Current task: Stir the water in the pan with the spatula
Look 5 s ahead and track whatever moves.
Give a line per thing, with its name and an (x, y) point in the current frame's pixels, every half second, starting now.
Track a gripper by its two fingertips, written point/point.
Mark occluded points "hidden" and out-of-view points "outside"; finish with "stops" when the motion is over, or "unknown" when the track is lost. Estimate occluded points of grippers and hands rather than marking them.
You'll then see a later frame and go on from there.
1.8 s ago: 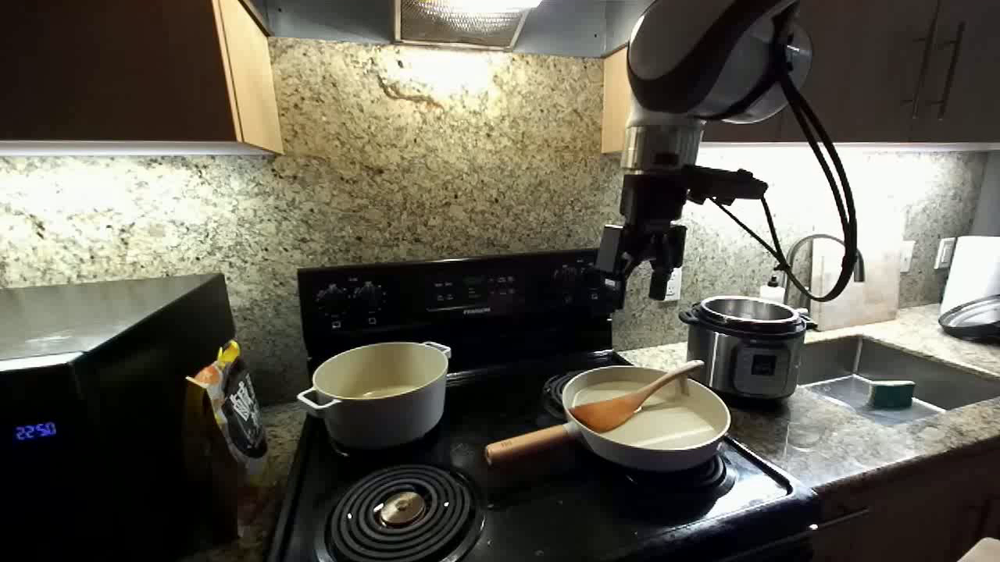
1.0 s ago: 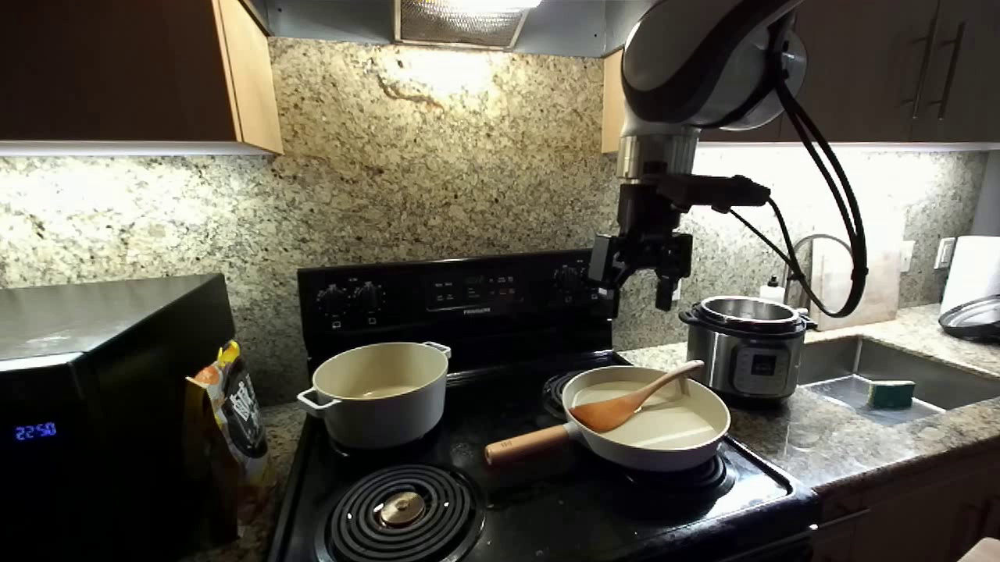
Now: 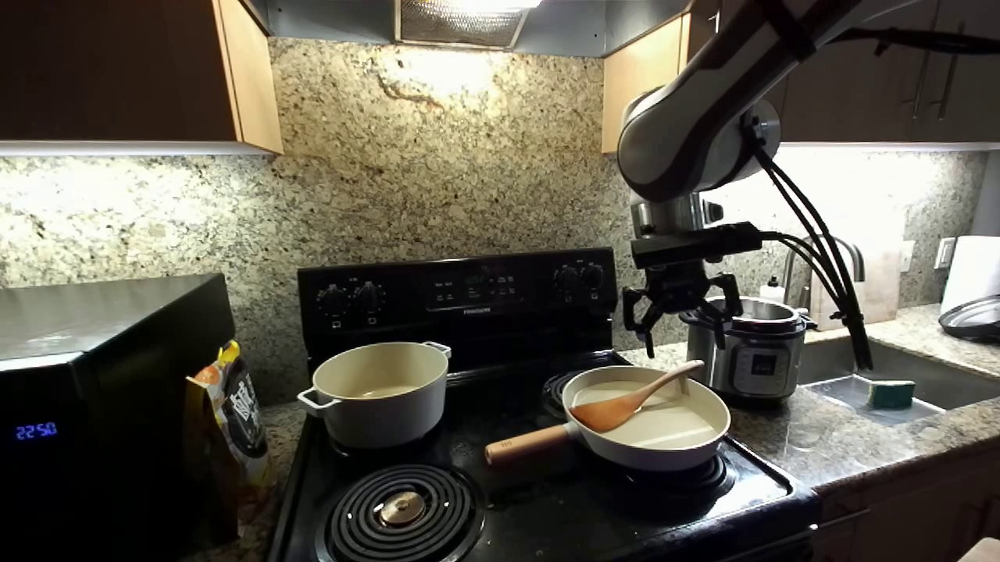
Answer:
gripper: (718, 347)/(655, 355) (729, 339)/(667, 344) (722, 319)/(662, 322) (722, 319)/(662, 321) (707, 323)/(648, 323) (692, 336)/(639, 333) (705, 348)/(656, 345) (720, 345)/(672, 342) (719, 330)/(672, 326) (718, 330)/(671, 326) (708, 332)/(662, 328)

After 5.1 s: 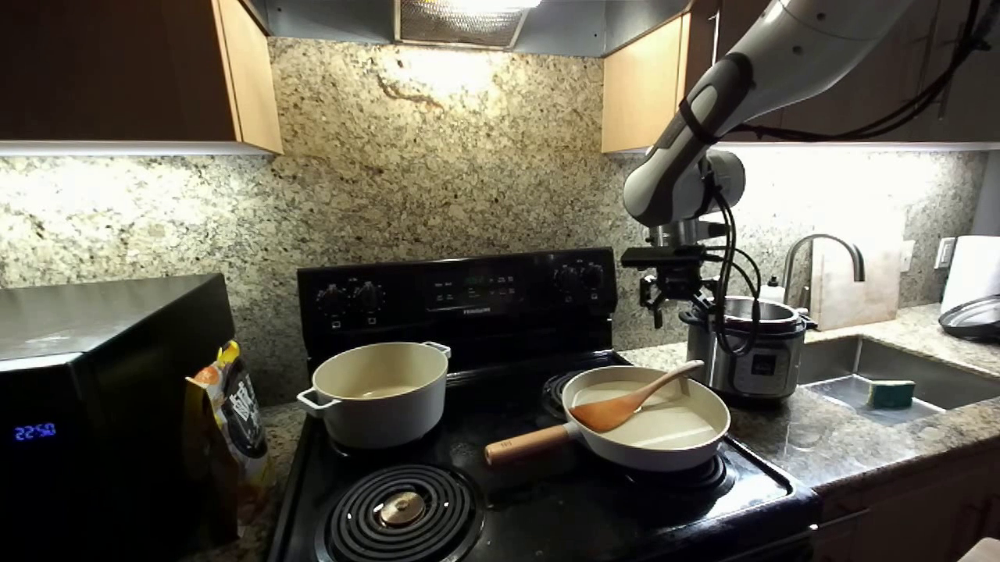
gripper: (707, 332)/(662, 328) (706, 341)/(663, 336) (703, 352)/(662, 346) (709, 357)/(668, 350) (716, 365)/(677, 359) (717, 368)/(678, 361) (711, 370)/(673, 362) (708, 376)/(670, 368) (709, 377)/(671, 368) (711, 376)/(674, 367) (704, 378)/(681, 372)

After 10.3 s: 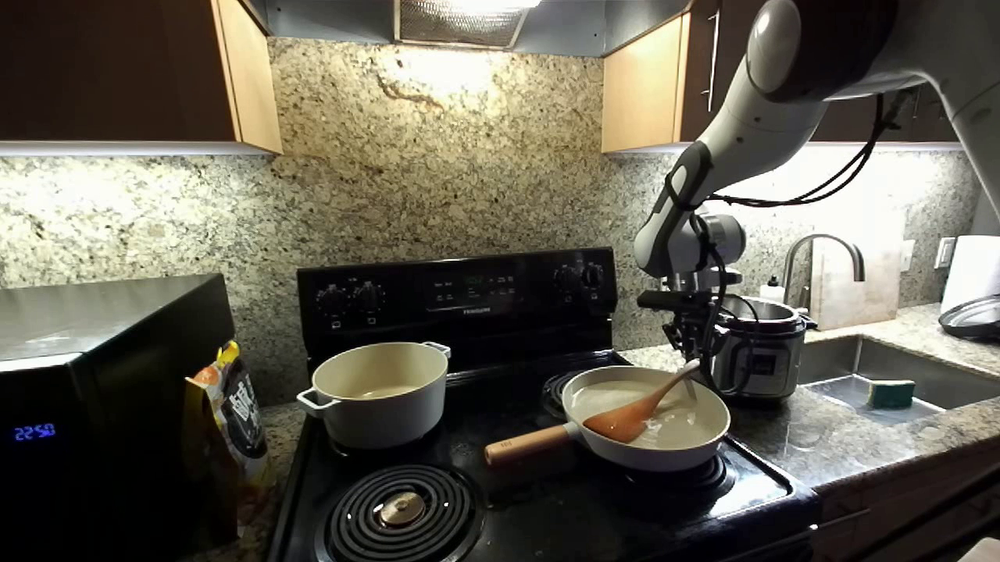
wooden spatula: (639, 406) (651, 404) (662, 402) (674, 399) (672, 388) (666, 376) (655, 369) (642, 375) (639, 387) (649, 399) (668, 403)
gripper: (704, 373)/(693, 370) (719, 365)/(707, 363) (734, 355)/(723, 353) (746, 350)/(735, 349) (751, 333)/(740, 332) (732, 315)/(722, 314) (704, 300)/(694, 300) (686, 304)/(675, 305) (683, 318)/(672, 319) (697, 336)/(686, 337) (726, 342)/(715, 343)

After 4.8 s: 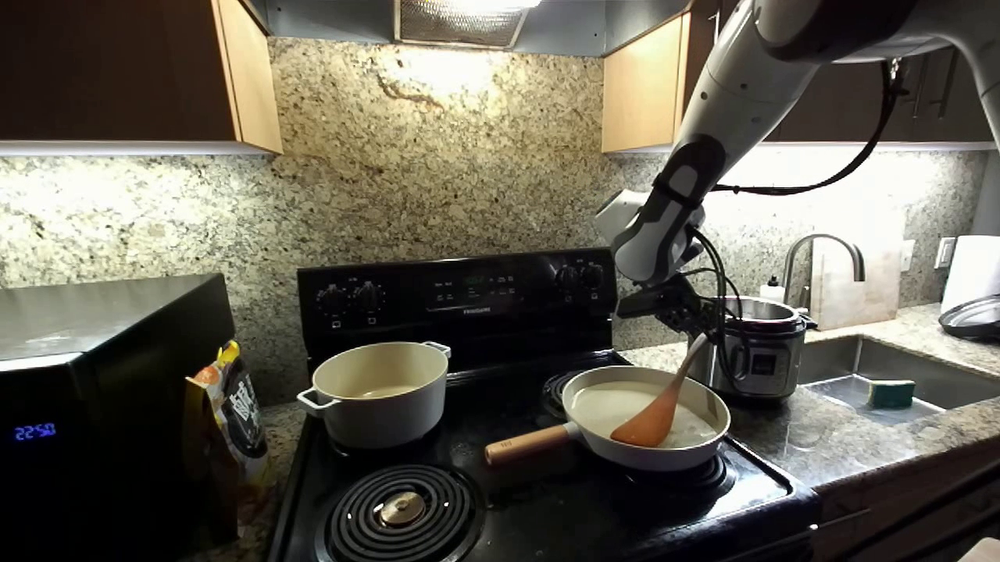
wooden spatula: (659, 404) (680, 402) (691, 393) (691, 382) (680, 372) (659, 372) (642, 372) (635, 379) (636, 390) (644, 406) (659, 409)
gripper: (714, 341)/(703, 342) (742, 342)/(731, 343) (755, 335)/(744, 335) (751, 318)/(740, 318) (738, 303)/(728, 303) (714, 300)/(704, 300) (688, 300)/(679, 300) (680, 306)/(670, 307) (689, 326)/(678, 327) (704, 347)/(693, 347) (731, 360)/(719, 360)

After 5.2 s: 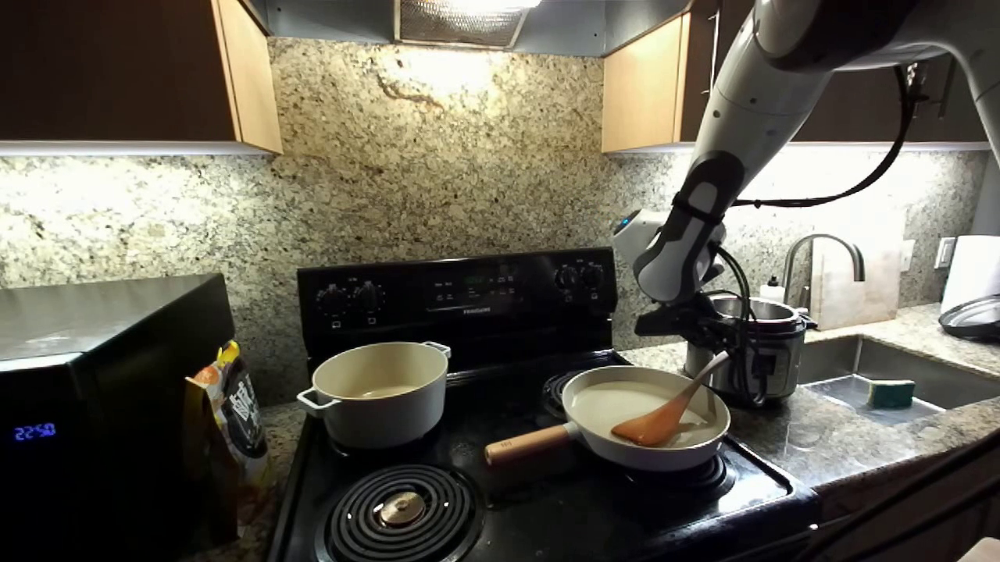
wooden spatula: (666, 409) (676, 405) (688, 398) (686, 386) (670, 379) (654, 372) (637, 370) (633, 375) (633, 388) (633, 400) (647, 415)
gripper: (737, 359)/(726, 359) (749, 357)/(738, 356) (762, 348)/(751, 347) (755, 329)/(744, 328) (740, 311)/(730, 310) (711, 301)/(702, 301) (689, 302)/(680, 302) (679, 302)/(669, 303) (680, 308)/(670, 309) (690, 338)/(680, 339) (716, 369)/(706, 368)

